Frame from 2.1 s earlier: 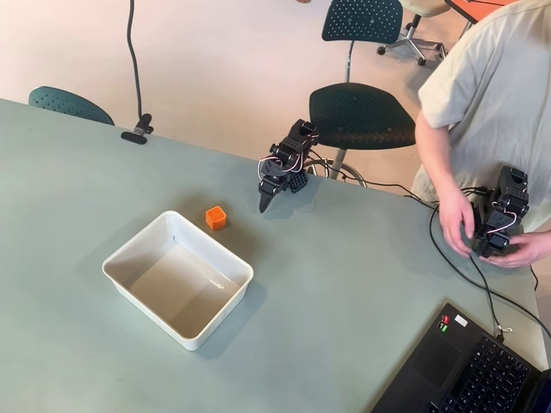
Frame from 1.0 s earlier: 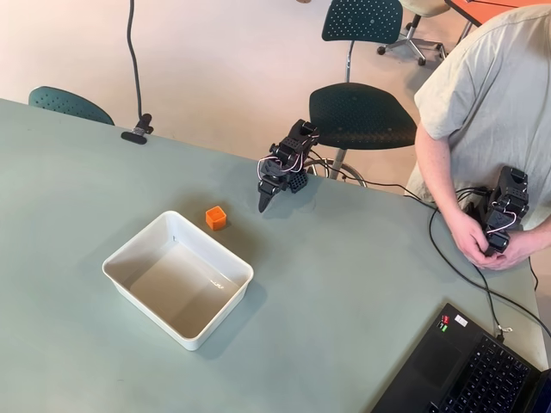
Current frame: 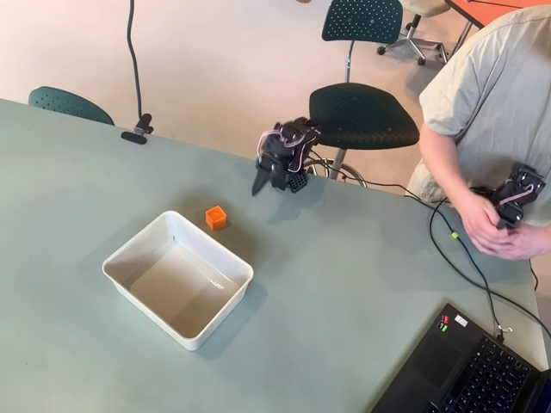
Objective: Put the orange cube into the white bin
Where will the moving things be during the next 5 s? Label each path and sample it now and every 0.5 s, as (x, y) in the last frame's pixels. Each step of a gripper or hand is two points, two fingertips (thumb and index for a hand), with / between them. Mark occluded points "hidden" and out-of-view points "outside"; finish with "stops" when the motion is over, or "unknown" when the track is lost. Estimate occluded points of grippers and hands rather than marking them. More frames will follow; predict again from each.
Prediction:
black robot gripper: (252, 195)/(254, 195) (223, 180)/(225, 180) (215, 194)/(225, 190) (206, 210)/(228, 199) (203, 211)/(229, 199) (205, 214)/(230, 202) (205, 219)/(231, 206) (204, 223)/(229, 210) (205, 225)/(229, 212) (208, 223)/(229, 212) (210, 221)/(229, 212)
hand on the left: (499, 224)/(509, 234) (464, 229)/(475, 240) (463, 242)/(479, 254) (456, 251)/(464, 262) (447, 253)/(454, 264) (442, 259)/(450, 271) (439, 264)/(448, 277) (434, 267)/(443, 280) (432, 268)/(441, 281) (432, 266)/(440, 279) (432, 264)/(439, 277)
hand on the right: (506, 231)/(485, 248) (494, 223)/(466, 245) (494, 233)/(472, 253) (487, 238)/(469, 256) (483, 236)/(465, 255) (479, 241)/(459, 260) (477, 246)/(458, 265) (473, 249)/(454, 269) (471, 250)/(452, 271) (469, 249)/(448, 272) (466, 248)/(445, 273)

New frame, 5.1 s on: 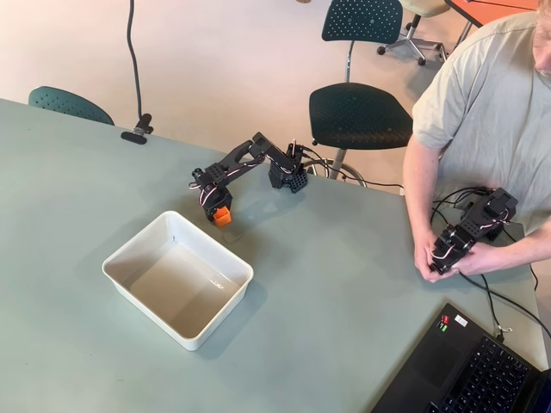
orange cube: (222, 216) (202, 203) (181, 188) (176, 185) (182, 213) (175, 248) (170, 264) (157, 294) stops
black robot gripper: (211, 221)/(229, 212) (191, 206)/(210, 200) (169, 190)/(190, 188) (161, 184)/(184, 184) (167, 213)/(189, 212) (160, 247)/(181, 246) (159, 255)/(180, 256) (160, 243)/(176, 255) (161, 198)/(176, 218) (176, 165)/(192, 188) (192, 132)/(209, 157)
hand on the left: (432, 263)/(439, 276) (430, 246)/(435, 259) (430, 228)/(435, 241) (454, 227)/(462, 243) (479, 259)/(495, 277) (472, 288)/(489, 307) (469, 290)/(484, 310) (477, 278)/(487, 296) (504, 234)/(499, 255) (510, 215)/(504, 234) (515, 196)/(509, 213)
hand on the right: (466, 248)/(444, 273) (461, 238)/(437, 260) (457, 229)/(433, 247) (470, 241)/(447, 258) (490, 278)/(463, 295) (483, 307)/(452, 326) (481, 310)/(449, 327) (484, 298)/(452, 312) (492, 255)/(467, 265) (495, 237)/(475, 245) (499, 218)/(484, 225)

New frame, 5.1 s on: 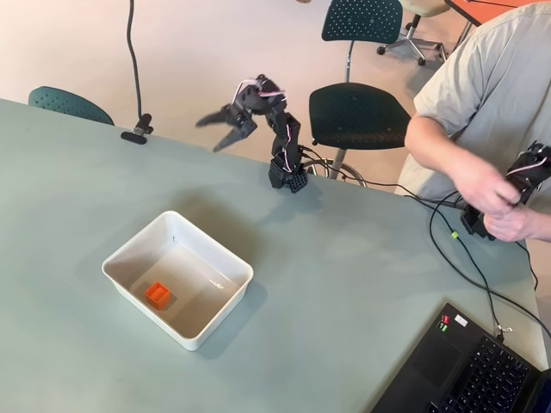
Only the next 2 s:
black robot gripper: (195, 126)/(213, 151) (214, 175)/(237, 181) (233, 199)/(248, 202) (245, 208)/(251, 210) (251, 211)/(253, 211)
hand on the left: (517, 192)/(511, 209) (501, 219)/(503, 234) (498, 237)/(504, 250) (491, 243)/(498, 257) (485, 245)/(492, 259)
hand on the right: (499, 214)/(486, 221) (505, 231)/(483, 242) (508, 241)/(486, 256) (506, 239)/(487, 257) (504, 235)/(486, 253)

